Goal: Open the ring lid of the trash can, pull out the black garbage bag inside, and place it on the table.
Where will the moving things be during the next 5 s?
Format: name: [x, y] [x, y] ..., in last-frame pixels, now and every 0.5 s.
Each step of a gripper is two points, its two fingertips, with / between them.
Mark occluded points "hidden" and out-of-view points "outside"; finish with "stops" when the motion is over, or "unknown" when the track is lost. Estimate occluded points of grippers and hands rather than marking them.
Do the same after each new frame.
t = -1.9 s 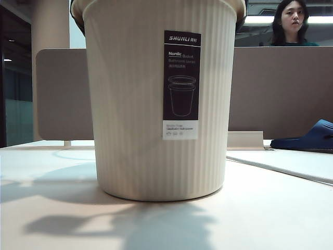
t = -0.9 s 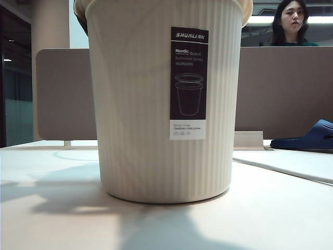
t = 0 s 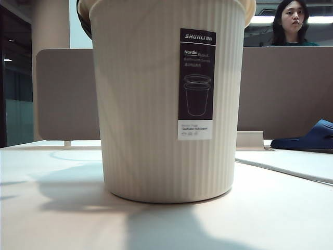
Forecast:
beige ribbed trash can: [168, 92] [167, 92] [166, 92] [162, 91] [155, 90] [147, 88] [142, 87] [137, 89] [129, 88] [123, 91] [120, 92]
black garbage bag: [167, 57] [166, 57] [165, 56] [163, 55] hidden hidden [143, 47] [139, 48] [131, 40] [127, 36] [125, 36]

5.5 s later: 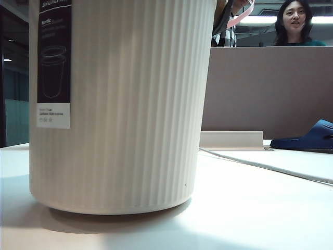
beige ribbed trash can: [118, 92] [111, 96] [107, 99] stops
pink ring lid: [241, 15] [237, 11] [231, 11] [225, 14] stops
black garbage bag: [123, 35] [115, 34] [109, 32] [109, 26] hidden hidden hidden [226, 2] hidden hidden [278, 10]

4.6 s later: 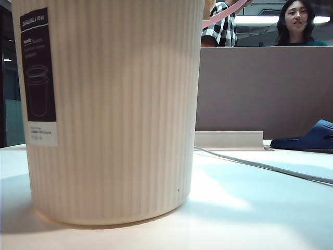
black garbage bag: hidden [279, 11] [299, 17] [299, 33] [309, 41] [318, 70] [310, 114] [305, 114] stops

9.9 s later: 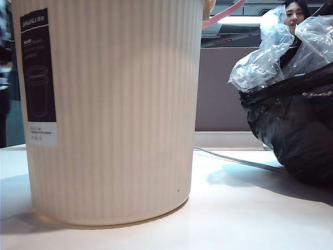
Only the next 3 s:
left gripper: [11, 54]/[11, 65] [17, 82]/[16, 91] [19, 93]/[18, 102] [20, 100]/[18, 109] [20, 102]/[18, 112] outside outside

